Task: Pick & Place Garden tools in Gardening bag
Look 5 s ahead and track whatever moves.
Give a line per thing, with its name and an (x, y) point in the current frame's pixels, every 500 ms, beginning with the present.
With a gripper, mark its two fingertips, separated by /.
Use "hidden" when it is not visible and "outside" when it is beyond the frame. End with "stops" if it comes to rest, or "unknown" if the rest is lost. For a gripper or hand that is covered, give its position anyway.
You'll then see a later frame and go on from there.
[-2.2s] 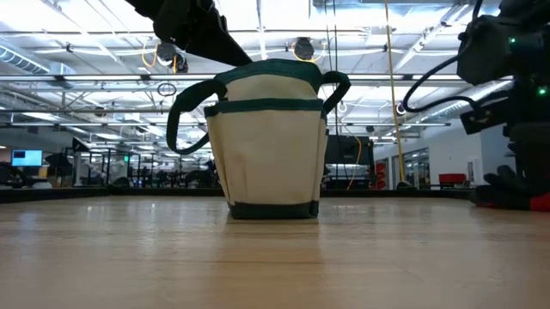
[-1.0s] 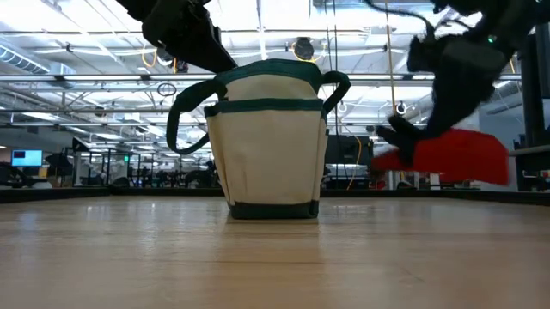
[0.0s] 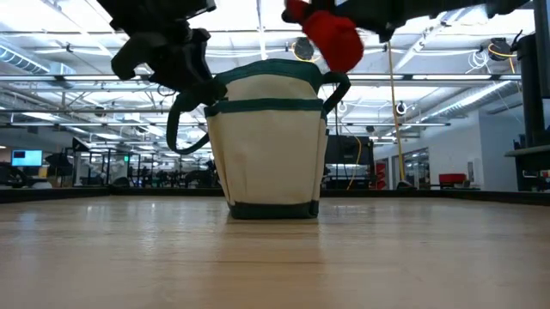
red and black gardening glove: (327, 31) (293, 28) (281, 32) (269, 35) (254, 58) (250, 88) (251, 100) hidden hidden hidden hidden
beige and green canvas gardening bag: (267, 138) (267, 138) (269, 138) (270, 137) (274, 137) (269, 137) (265, 137) (257, 137) (248, 137) stops
robot's left gripper: (221, 97)/(215, 102) (224, 96)/(216, 104) (237, 102)/(228, 112) (236, 103)/(235, 104) (240, 98)/(240, 98) (227, 99)/(226, 99) (218, 104)/(218, 104) (220, 106)/(220, 106) (223, 109)/(223, 110) (223, 109)/(222, 110) (229, 104)/(229, 105)
robot's right gripper: (328, 12)/(328, 13) (299, 17)/(300, 18) (285, 31)/(285, 32) (280, 29)/(280, 30) (261, 55)/(262, 56) (257, 94)/(258, 95) (266, 125)/(267, 125) (285, 135)/(285, 135) (272, 111)/(270, 111) (276, 110)/(274, 113) (277, 119)/(276, 119)

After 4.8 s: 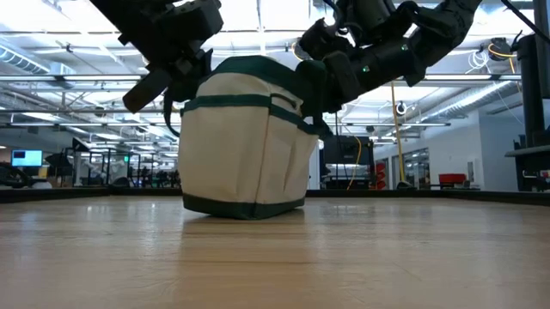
red and black gardening glove: hidden (254, 91) (256, 79) (256, 62) (256, 45) (258, 50) (261, 80) (265, 84) (265, 85) (265, 86) (262, 95)
beige and green canvas gardening bag: (247, 137) (248, 137) (268, 141) (269, 141) (270, 141) (272, 142) stops
robot's left gripper: (226, 106)/(226, 107) (231, 108)/(231, 108) (242, 106)/(242, 106) (242, 106)/(242, 106) (242, 106)/(242, 106) (242, 105)/(242, 106) (242, 106)/(242, 106) (241, 100)/(241, 101) (254, 22)/(254, 23) (272, 60)/(272, 59) (268, 103)/(268, 103)
robot's right gripper: (277, 118)/(276, 119) (278, 100)/(278, 99) (285, 96)/(285, 95) (278, 78)/(277, 75) (274, 72)/(274, 71) (272, 72)/(272, 70) (291, 114)/(290, 112) (293, 118)/(288, 110) (294, 119)/(287, 108) (292, 117)/(286, 106) (289, 113)/(284, 102)

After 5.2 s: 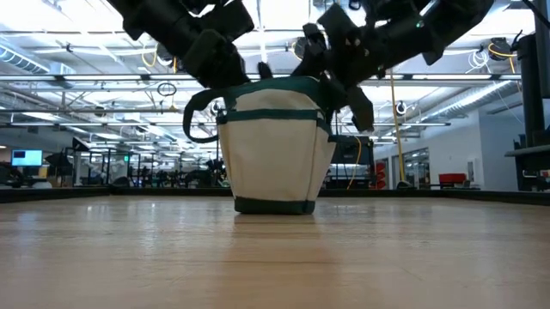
red and black gardening glove: (260, 99) hidden hidden hidden (247, 102) (253, 101) hidden hidden hidden hidden hidden
beige and green canvas gardening bag: (274, 143) (270, 144) (269, 144) (261, 143) (264, 143) (270, 144) (269, 144) (283, 144) (293, 146) stops
robot's left gripper: (258, 115)/(258, 115) (240, 132)/(240, 132) (236, 134)/(236, 134) (227, 129)/(223, 130) (226, 101)/(217, 111) (237, 60)/(235, 67) (245, 95)/(245, 95) (263, 135)/(262, 135) (274, 110)/(274, 110) (267, 84)/(266, 87) (245, 104)/(244, 104)
robot's right gripper: (286, 103)/(281, 92) (295, 98)/(295, 89) (291, 97)/(293, 92) (288, 96)/(289, 92) (286, 92)/(287, 88) (284, 90)/(287, 88) (284, 90)/(287, 88) (277, 81)/(279, 81) (293, 118)/(291, 114) (301, 131)/(301, 131) (302, 132)/(302, 132)

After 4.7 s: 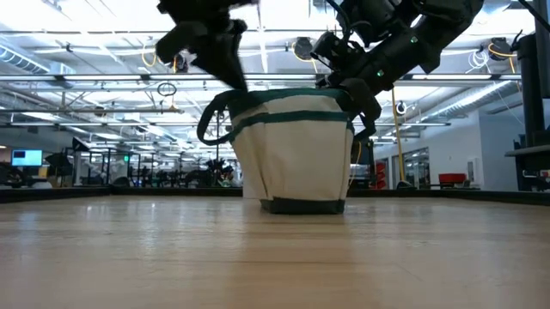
robot's left gripper: (249, 90)/(248, 90) (259, 109)/(259, 109) (274, 141)/(274, 141) (271, 150)/(270, 150) (264, 124)/(262, 126) (254, 96)/(248, 104) (206, 77)/(202, 80) (176, 57)/(170, 56) (153, 41)/(148, 36) (144, 43)/(138, 38) (142, 59)/(136, 54)
robot's right gripper: (301, 132)/(301, 132) (302, 132)/(302, 132) (300, 130)/(300, 130) (299, 129)/(299, 129) (297, 127)/(296, 125) (299, 116)/(298, 111) (317, 53)/(318, 53) (357, 17)/(353, 21) (390, 18)/(385, 25) (407, 23)/(401, 30) (411, 24)/(405, 31)

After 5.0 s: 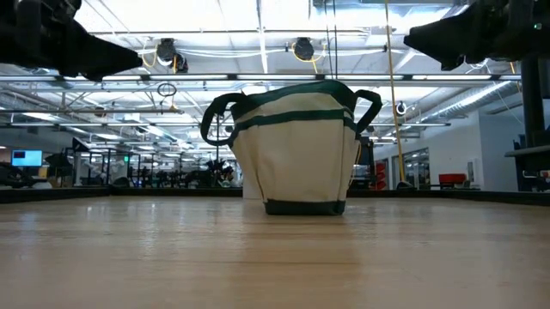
robot's left gripper: (142, 59)/(136, 54) (142, 62)/(136, 57) (142, 62)/(136, 57) (143, 48)/(138, 44) (148, 54)/(142, 49) (150, 74)/(143, 70) (150, 73)/(142, 68) (148, 91)/(141, 88) stops
robot's right gripper: (411, 24)/(405, 31) (416, 38)/(409, 44) (425, 39)/(418, 46) (435, 41)/(428, 48) (437, 58)/(429, 64) (437, 60)/(430, 66) (437, 74)/(429, 80) (443, 81)/(433, 85) (442, 75)/(432, 80) stops

